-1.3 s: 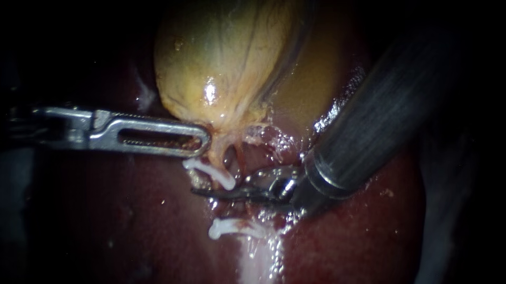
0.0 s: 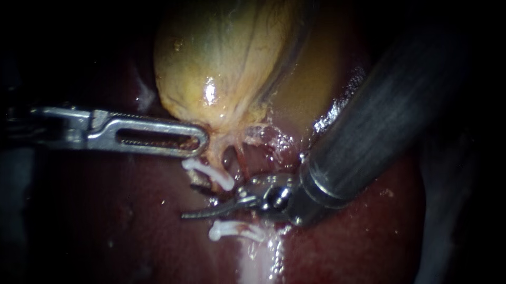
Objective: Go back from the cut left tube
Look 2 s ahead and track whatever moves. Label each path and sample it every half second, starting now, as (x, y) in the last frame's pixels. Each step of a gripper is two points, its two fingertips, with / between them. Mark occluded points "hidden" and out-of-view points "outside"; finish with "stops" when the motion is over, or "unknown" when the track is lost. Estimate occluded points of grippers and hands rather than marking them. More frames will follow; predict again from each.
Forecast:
tube stump with white clip: (212, 168) (211, 168) (211, 167) (213, 168) (222, 171)
left gripper: (208, 142)/(206, 147) (207, 140)/(205, 145) (206, 139)/(204, 144) (209, 140)/(206, 144) (221, 144)/(218, 149)
right gripper: (191, 186)/(180, 216) (211, 195)/(204, 228) (238, 195)/(238, 232) (284, 163)/(299, 206) (303, 149)/(317, 194)

